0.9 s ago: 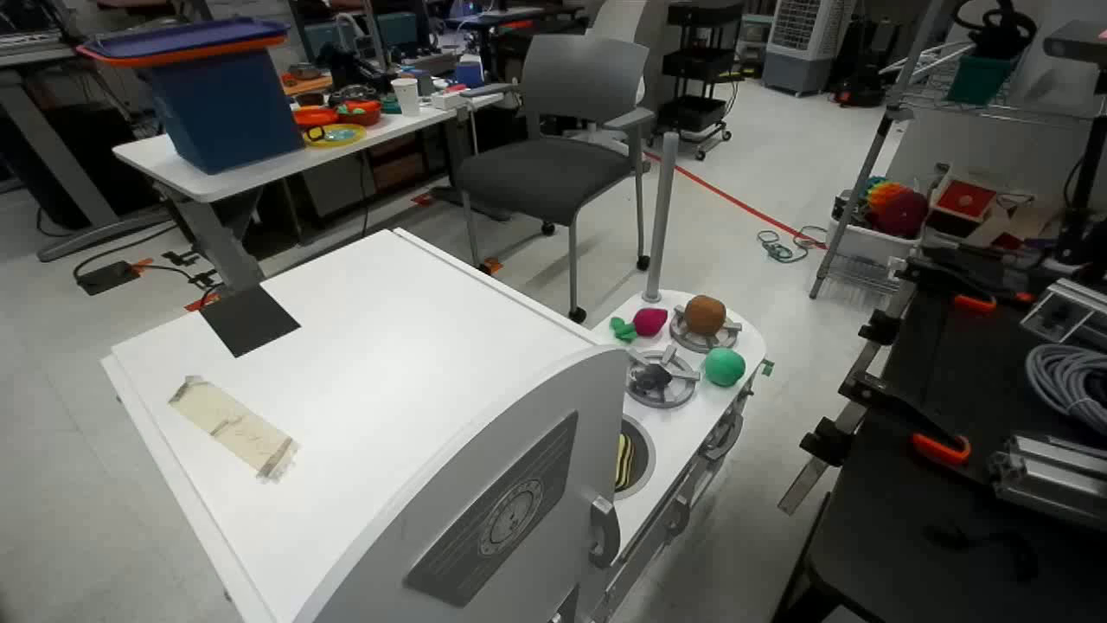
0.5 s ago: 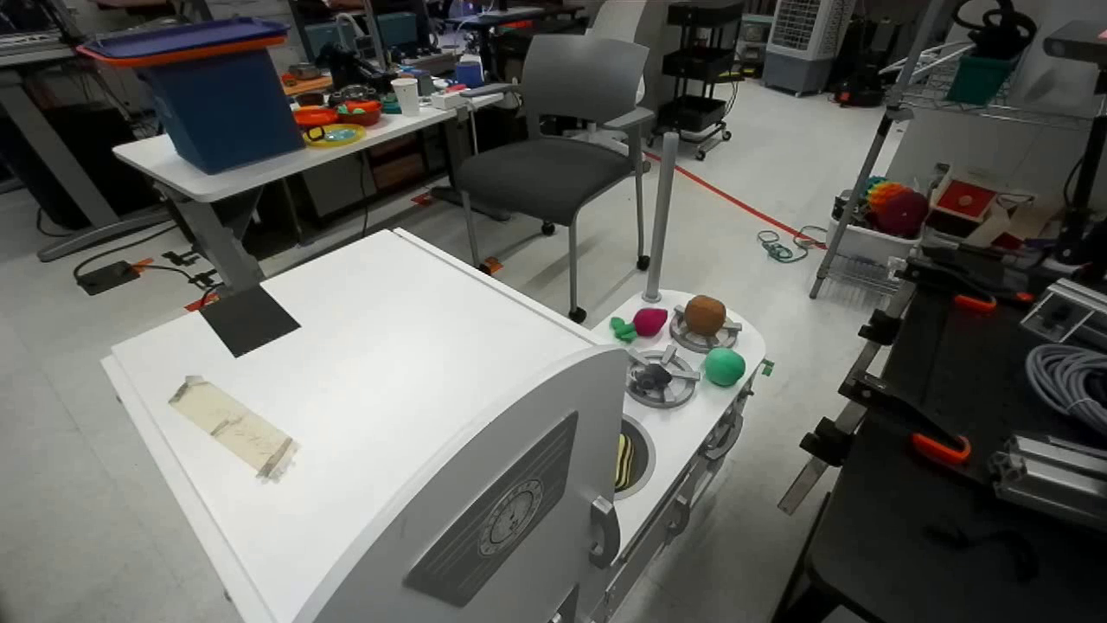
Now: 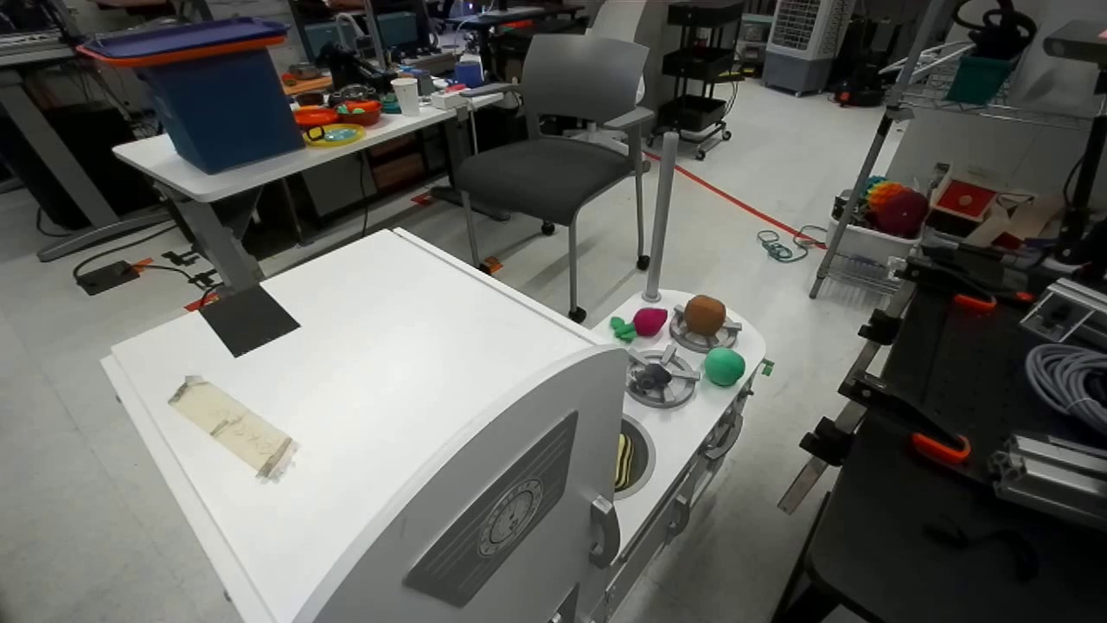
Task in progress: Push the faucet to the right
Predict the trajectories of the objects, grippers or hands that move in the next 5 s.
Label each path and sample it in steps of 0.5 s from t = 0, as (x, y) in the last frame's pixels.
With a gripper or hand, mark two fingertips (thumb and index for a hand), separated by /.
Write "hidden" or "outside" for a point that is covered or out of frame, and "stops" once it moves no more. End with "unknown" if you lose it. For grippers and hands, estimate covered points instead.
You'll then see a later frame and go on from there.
robot gripper: outside (858, 235)/(839, 218) (777, 281)/(756, 266) (689, 330)/(666, 317) (639, 369)/(616, 356) (622, 399)/(601, 386) (604, 429)/(585, 415) (608, 417)/(589, 404) (612, 405)/(593, 394) (634, 376)/(614, 368) (676, 322)/(656, 318)
human hand: outside outside outside (950, 147)/(918, 176) (956, 152)/(923, 181) (967, 160)/(931, 190) (979, 168)/(940, 200) (987, 165)/(963, 193) (991, 163)/(975, 188) (991, 163)/(974, 187) outside

